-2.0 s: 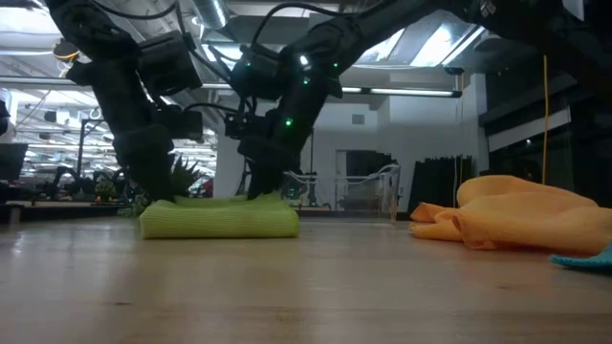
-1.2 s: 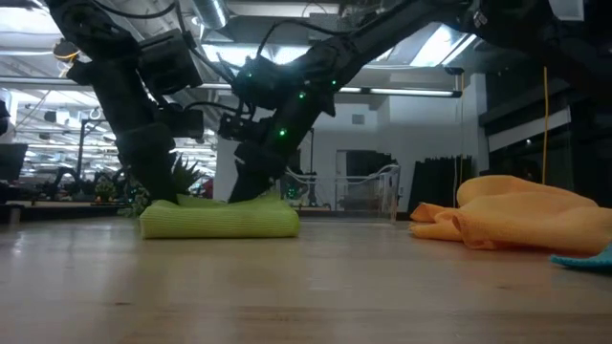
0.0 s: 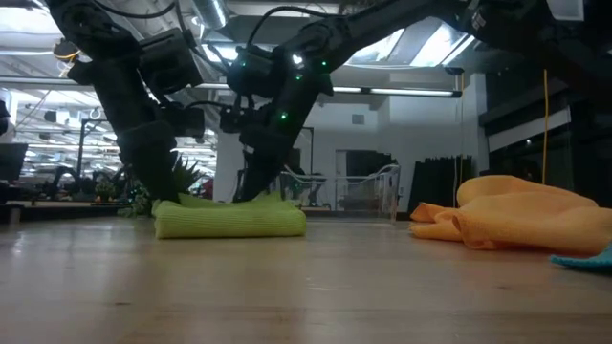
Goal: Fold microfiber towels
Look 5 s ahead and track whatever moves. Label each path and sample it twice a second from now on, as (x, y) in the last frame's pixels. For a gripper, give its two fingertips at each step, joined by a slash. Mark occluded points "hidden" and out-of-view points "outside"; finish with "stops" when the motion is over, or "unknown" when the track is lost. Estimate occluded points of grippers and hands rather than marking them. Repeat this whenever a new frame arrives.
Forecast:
green microfiber towel: (229, 216) (229, 216) (232, 216) (236, 216) (240, 214) (242, 210) (247, 206) (254, 208) (257, 212) (258, 216) (258, 219)
robot's left gripper: (177, 209)/(177, 209) (176, 210)/(176, 210) (176, 210)/(176, 210) (178, 209)/(178, 209) (183, 206)/(183, 206) (195, 188)/(195, 188) (199, 177)/(199, 177) (195, 177)/(195, 177) (204, 182)/(202, 181) (204, 153)/(202, 150) (204, 147)/(202, 140)
robot's right gripper: (241, 204)/(242, 204) (226, 205)/(233, 204) (234, 222)/(238, 220) (237, 215)/(237, 215) (241, 205)/(241, 205) (253, 197)/(253, 197) (261, 195)/(261, 195) (273, 194)/(273, 194) (275, 191)/(274, 184) (323, 148)/(318, 142) (379, 128)/(375, 127)

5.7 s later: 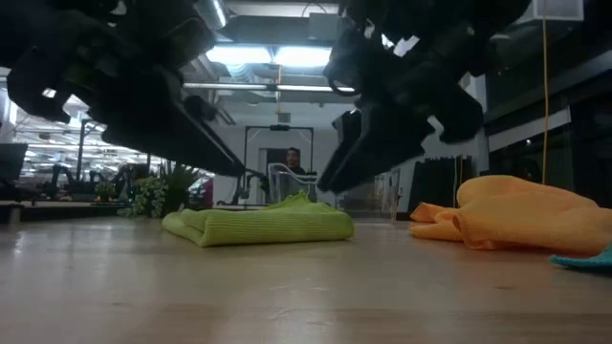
green microfiber towel: (259, 223) (259, 223) (259, 223) (259, 223) (262, 223) (268, 221) (275, 218) (257, 189) (255, 191) (252, 199) (249, 209)
robot's left gripper: (246, 172)/(237, 171) (257, 192)/(245, 198) (243, 206)/(232, 215) (220, 240)/(206, 252) (213, 258)/(206, 272) (209, 263)/(205, 271) (201, 241)/(201, 241) (173, 174)/(173, 174) (179, 160)/(179, 160) (189, 173)/(189, 173) (196, 185)/(195, 185)
robot's right gripper: (332, 191)/(320, 189) (326, 202)/(311, 196) (334, 211)/(312, 201) (335, 256)/(314, 240) (338, 259)/(320, 245) (329, 252)/(328, 251) (331, 240)/(331, 240) (327, 156)/(327, 157) (322, 159)/(322, 160) (306, 169)/(306, 169) (295, 197)/(295, 197)

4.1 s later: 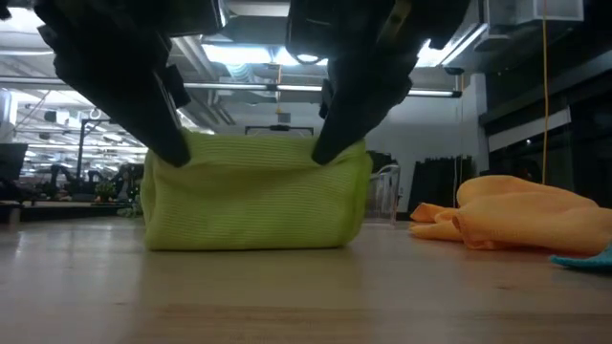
green microfiber towel: (255, 192) (252, 201) (248, 210) (241, 216) (228, 215) (217, 215) (211, 218) (204, 220) (196, 222) stops
robot's left gripper: (182, 163)/(182, 163) (192, 174)/(192, 174) (195, 196)/(194, 197) (194, 200)/(194, 203) (172, 162)/(173, 164) (145, 122)/(146, 123) (149, 119)/(149, 121) stops
robot's right gripper: (319, 162)/(319, 162) (303, 179)/(303, 179) (295, 200)/(295, 200) (277, 191)/(281, 188) (266, 168)/(275, 164) (212, 133)/(230, 142) (171, 236)/(194, 233) (164, 151)/(188, 154) (133, 231)/(162, 232) (137, 128)/(164, 134) (198, 199)/(219, 203)

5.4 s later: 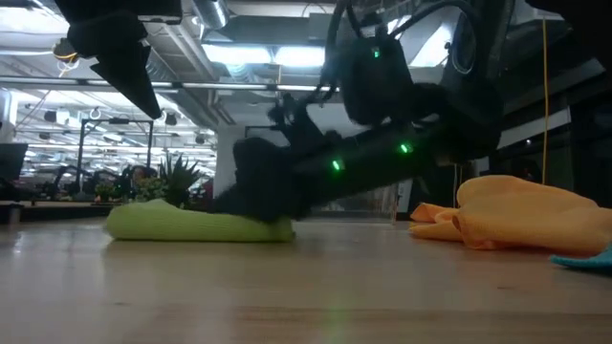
green microfiber towel: (198, 223) (198, 223) (215, 223) (235, 222) (240, 222) (249, 222) (247, 222) (235, 225) (233, 225) (231, 225) (220, 222)
robot's left gripper: (158, 115)/(159, 117) (119, 161)/(118, 161) (134, 224)/(133, 227) (164, 208)/(163, 209) (172, 233)/(172, 235) (180, 220)/(180, 220) (154, 163)/(153, 161) (158, 145)/(157, 142) (157, 146)/(156, 144) (156, 146)/(155, 144) (153, 148)/(151, 146)
robot's right gripper: (204, 200)/(225, 202) (166, 162)/(190, 165) (186, 205)/(209, 202) (194, 214)/(216, 211) (193, 213)/(216, 210) (198, 220)/(220, 216) (188, 194)/(212, 192) (170, 228)/(195, 226) (164, 159)/(188, 162) (176, 224)/(203, 226) (182, 229)/(205, 229)

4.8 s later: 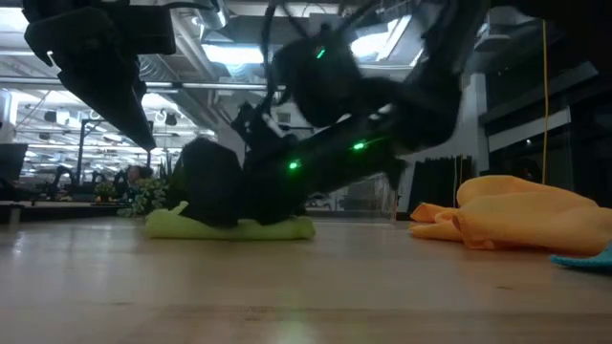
green microfiber towel: (229, 225) (205, 217) stops
orange microfiber towel: (524, 217) (524, 217) (524, 217) (524, 217) (523, 217) (521, 218) (483, 225) (394, 244) (338, 249) (312, 248) (297, 249)
robot's left gripper: (153, 148)/(151, 146) (153, 148)/(151, 146) (153, 148)/(151, 146) (157, 147)/(155, 145) (157, 146)/(157, 144) (158, 146)/(157, 144) (158, 146)/(157, 144) (160, 144)/(160, 141) stops
robot's right gripper: (187, 234)/(212, 235) (169, 214)/(190, 213) (242, 109)/(256, 114) (428, 59)/(428, 64) (516, 139)/(519, 146) (535, 199)/(545, 197) (422, 219)/(424, 244) (345, 134)/(338, 161) (345, 238)/(350, 247) (286, 205)/(295, 219) (254, 170)/(269, 190)

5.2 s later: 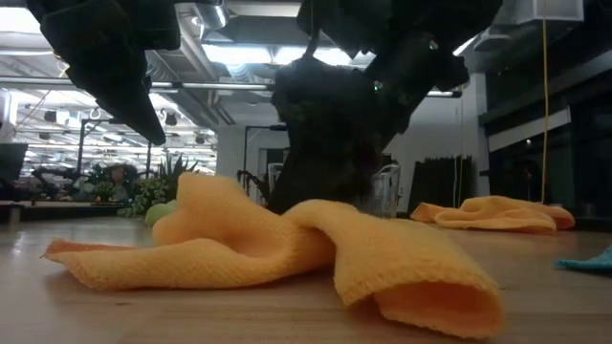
orange microfiber towel: (291, 249) (263, 207) (235, 164) (229, 177) (229, 203) (229, 213) (229, 213) (229, 213) (253, 182) (267, 147) (264, 120)
robot's left gripper: (163, 142)/(163, 140) (164, 142)/(163, 139) (163, 143)/(162, 141) (162, 144)/(161, 141) (159, 145)/(158, 142) (157, 146)/(156, 143) (158, 145)/(157, 142) (162, 143)/(161, 141) (170, 134)/(169, 130) outside outside
robot's right gripper: (267, 226)/(283, 237) (268, 229)/(269, 229) (244, 58)/(244, 58) (290, 42)/(292, 46) (320, 22)/(324, 39) (320, 46)/(315, 67) (272, 188)/(268, 190) (264, 289)/(274, 275) (289, 173)/(289, 173) outside outside

